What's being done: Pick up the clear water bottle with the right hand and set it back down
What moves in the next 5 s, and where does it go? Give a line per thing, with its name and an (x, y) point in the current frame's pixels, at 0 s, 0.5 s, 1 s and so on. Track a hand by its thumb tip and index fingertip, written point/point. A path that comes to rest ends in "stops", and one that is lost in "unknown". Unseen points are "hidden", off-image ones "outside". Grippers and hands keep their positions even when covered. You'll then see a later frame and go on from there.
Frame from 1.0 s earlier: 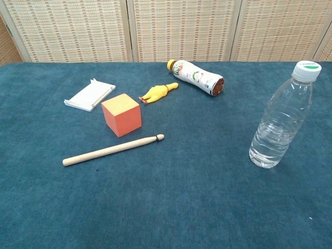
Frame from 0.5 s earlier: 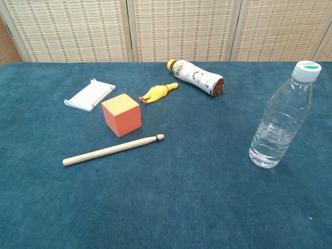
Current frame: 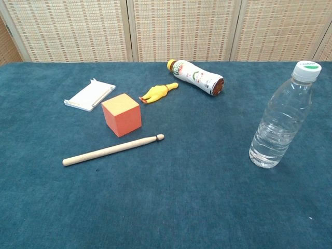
clear water bottle with white cap: (283, 117) (283, 117) (283, 117) (286, 117) (304, 99) (315, 90) (311, 87) (319, 79) (327, 87) (317, 86) (317, 83)
right black robot hand: outside (331, 145)/(304, 91) (303, 142)/(279, 91) (286, 135)/(276, 99) (297, 117)/(293, 83) (311, 109)/(304, 71) (318, 91)/(307, 65) (321, 87)/(312, 64) (328, 104)/(320, 71) (319, 97)/(310, 72) (312, 96)/(306, 73)

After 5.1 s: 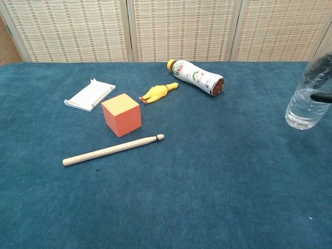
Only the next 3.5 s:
clear water bottle with white cap: (317, 82) (317, 88) (317, 86) (311, 79) (297, 90) (279, 96) (266, 103) (266, 107)
right black robot hand: (311, 97)/(305, 73) (308, 106)/(303, 80) (310, 102)/(304, 78) (305, 96)/(299, 72) (289, 108)/(284, 83) (274, 111)/(269, 84) (284, 115)/(274, 73) (299, 115)/(285, 63)

